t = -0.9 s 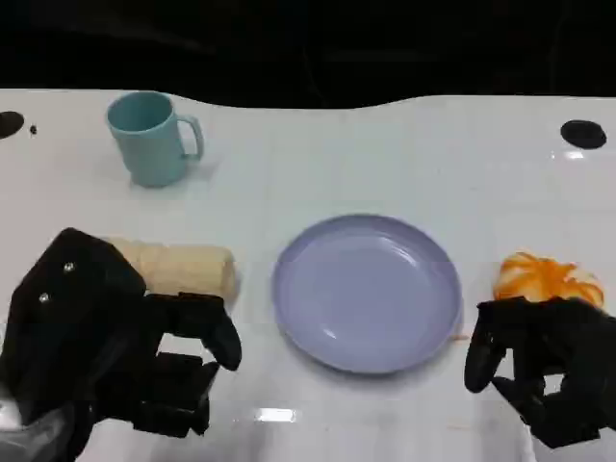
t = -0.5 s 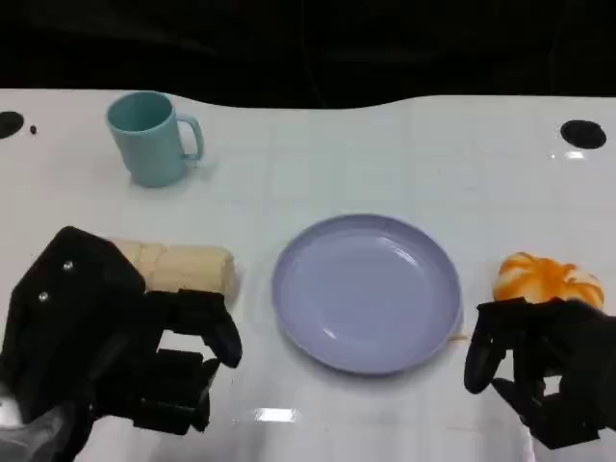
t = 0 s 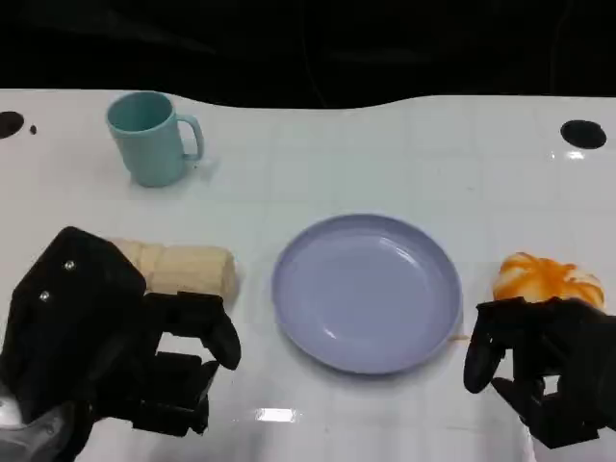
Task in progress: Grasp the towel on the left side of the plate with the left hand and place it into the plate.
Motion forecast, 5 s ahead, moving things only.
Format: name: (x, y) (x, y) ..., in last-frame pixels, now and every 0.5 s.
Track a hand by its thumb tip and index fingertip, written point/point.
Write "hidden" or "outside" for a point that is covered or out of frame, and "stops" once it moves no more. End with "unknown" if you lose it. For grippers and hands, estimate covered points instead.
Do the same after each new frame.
rolled beige towel: (144, 272) (144, 272) (144, 272) (144, 272) (144, 272) (144, 272) (140, 276) (152, 259) (204, 218) (294, 238) (346, 276)
left robot hand: (217, 363)/(233, 366) (221, 346)/(243, 338) (223, 326)/(244, 273) (199, 301)/(224, 207) (168, 298)/(192, 207) (165, 301)/(184, 234) (161, 305)/(175, 250) (175, 287)/(190, 230) (225, 245)/(240, 189) (312, 271)/(330, 214) (367, 306)/(385, 253)
right robot hand: (493, 379)/(473, 390) (488, 381)/(468, 390) (484, 380)/(464, 391) stops

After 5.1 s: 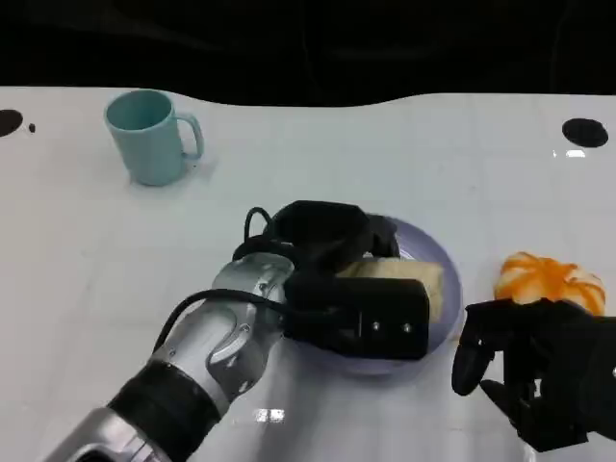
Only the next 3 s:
left robot hand: (376, 313)/(395, 261) (372, 304)/(401, 207) (336, 294)/(371, 231) (280, 313)/(312, 302) (229, 350)/(258, 361) (220, 372)/(241, 382) (215, 373)/(235, 381)
right robot hand: (481, 382)/(461, 392) (481, 380)/(461, 391) (484, 379)/(464, 390) (484, 378)/(464, 388) (488, 376)/(468, 386) (493, 376)/(474, 387) (493, 376)/(474, 387)

